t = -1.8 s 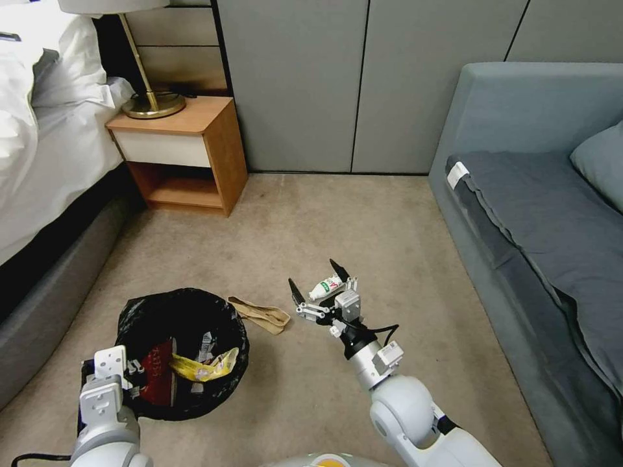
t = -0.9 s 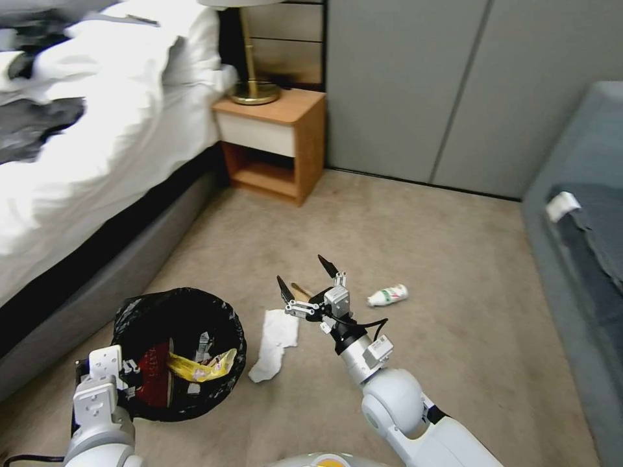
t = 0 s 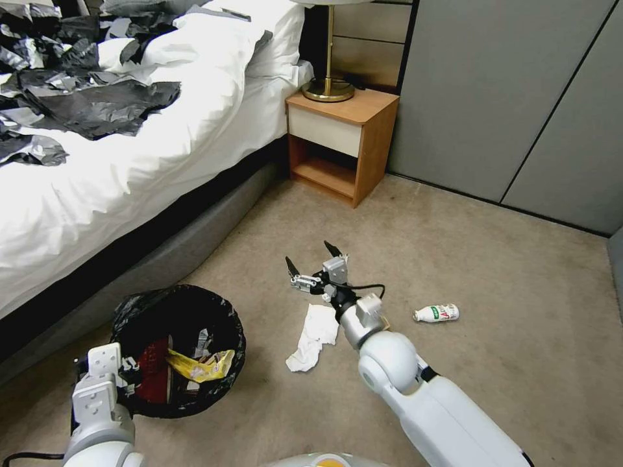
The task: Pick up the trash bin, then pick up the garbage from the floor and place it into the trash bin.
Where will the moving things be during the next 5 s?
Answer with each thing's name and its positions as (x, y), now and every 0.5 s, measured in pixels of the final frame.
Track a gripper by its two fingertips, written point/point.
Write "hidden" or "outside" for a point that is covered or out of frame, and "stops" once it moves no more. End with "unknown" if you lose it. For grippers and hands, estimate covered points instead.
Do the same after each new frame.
white paper tissue: (314, 337) (314, 337) (314, 337) (314, 337) (313, 335) (313, 335) (272, 294) (231, 254) (213, 288) (210, 313) (201, 359)
robot's left gripper: (114, 348)/(115, 348) (116, 349)/(117, 348) (118, 350)/(119, 350) (117, 353)/(118, 353) (118, 350)/(119, 350) (119, 349)/(120, 348) (121, 349)/(121, 349) (124, 350)/(125, 349) (126, 349)/(126, 349) (128, 348)/(129, 348) (131, 346)/(131, 346)
robot's right gripper: (323, 249)/(287, 263) (323, 305)/(293, 319) (333, 335)/(305, 350) (330, 333)/(307, 347) (324, 334)/(311, 342) (316, 333)/(316, 333) (291, 306)/(291, 306) (232, 262)/(232, 262) (201, 307)/(201, 307) (216, 317)/(212, 323) (211, 331)/(191, 365)

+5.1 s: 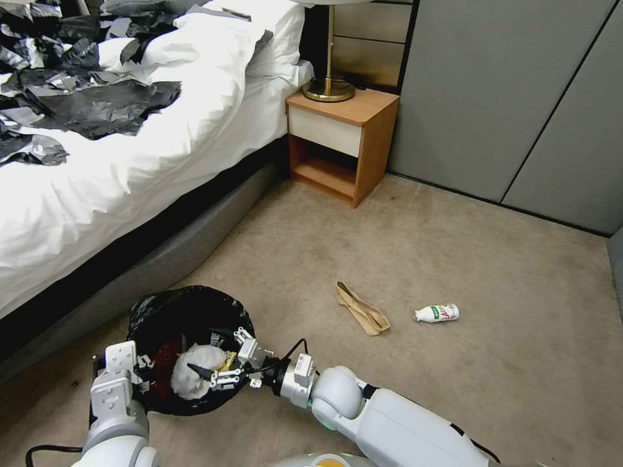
crumpled brown paper bag: (363, 309) (363, 309) (363, 309) (363, 309) (360, 309) (340, 308) (305, 308) (298, 308) (298, 309) (297, 316) (296, 324)
small white plastic bottle: (437, 313) (437, 313) (437, 313) (437, 313) (433, 312) (411, 305) (374, 293) (367, 291) (367, 293) (368, 298) (368, 305)
robot's right gripper: (212, 333)/(189, 371) (214, 332)/(190, 381) (256, 242)/(217, 279) (333, 246)/(294, 266) (338, 250)/(300, 269) (342, 249)/(304, 267) (342, 250)/(304, 269) (340, 246)/(302, 265) (341, 247)/(303, 265) (340, 241)/(302, 260) (327, 251)/(294, 274)

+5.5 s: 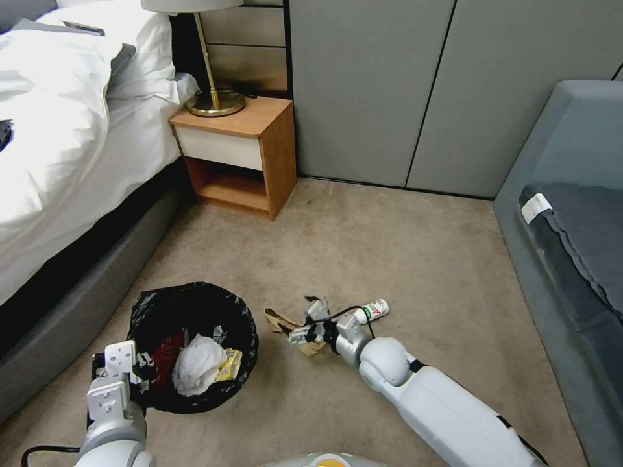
crumpled brown paper bag: (295, 332) (295, 331) (297, 328) (298, 320) (290, 311) (254, 266) (188, 268) (178, 309) (187, 320) (200, 337) (204, 342)
robot's right gripper: (302, 304)/(277, 331) (307, 318)/(289, 346) (310, 317)/(294, 341) (305, 318)/(298, 329) (303, 319)/(303, 319) (247, 261)/(247, 261) (169, 309)/(169, 309) (186, 325)/(186, 326) (202, 312)/(193, 327) (213, 302)/(189, 342) (221, 236)/(183, 278)

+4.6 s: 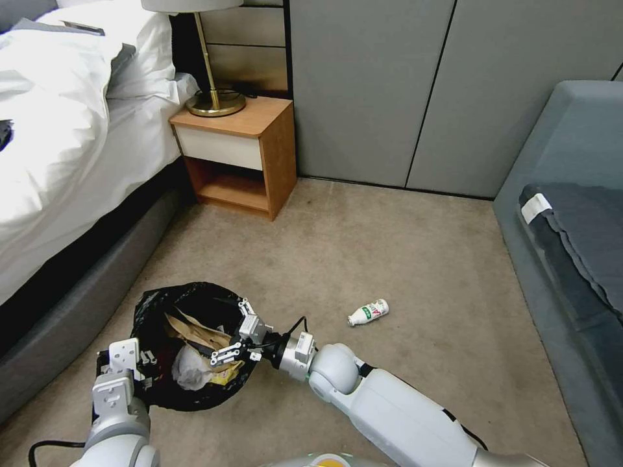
white paper tissue: (198, 364) (198, 365) (195, 366) (194, 367) (193, 368) (193, 369) (194, 370) (195, 373) stops
robot's right gripper: (214, 300)/(188, 344) (231, 218)/(189, 258) (357, 222)/(314, 235) (393, 262)/(352, 268) (398, 262)/(363, 261) (383, 315)/(353, 303) (382, 322)/(354, 307) (384, 316)/(358, 301) (389, 308)/(368, 295) (389, 312)/(379, 306) (399, 306)/(391, 302)

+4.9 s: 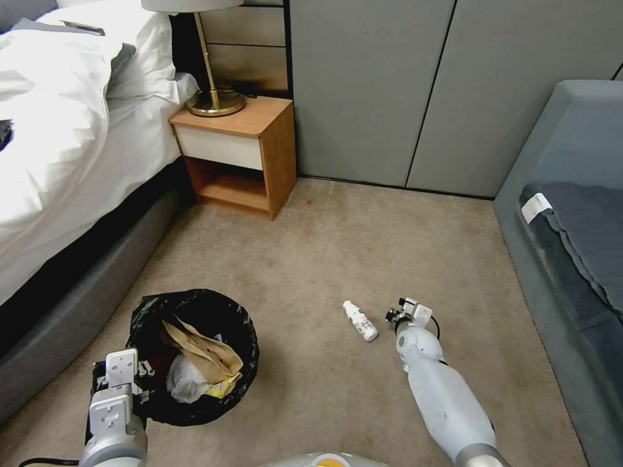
small white plastic bottle: (361, 321) (360, 322) (360, 322) (347, 326) (346, 320) (343, 312) stops
robot's right gripper: (397, 308)/(392, 306) (402, 295)/(381, 289) (372, 318)/(342, 326) (379, 331)/(351, 342) (380, 319)/(352, 330) (366, 326)/(338, 341) (361, 309)/(335, 327) (357, 296)/(333, 319) (343, 304)/(326, 334) (343, 309)/(332, 340) (348, 295)/(339, 325)

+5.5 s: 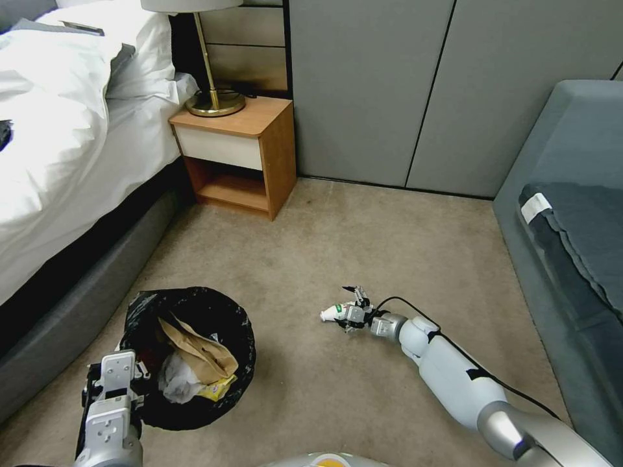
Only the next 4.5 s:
small white plastic bottle: (343, 311) (343, 311) (343, 311) (343, 311) (343, 311) (341, 312) (338, 313) (329, 298) (287, 280) (217, 297)
robot's right gripper: (343, 288)/(335, 319) (342, 294)/(335, 325) (346, 300)/(338, 331) (350, 297)/(340, 327) (348, 295)/(339, 325) (345, 300)/(339, 324) (343, 312)/(341, 321) (337, 302)/(335, 307) (293, 255)/(289, 259) (210, 303)/(206, 309)

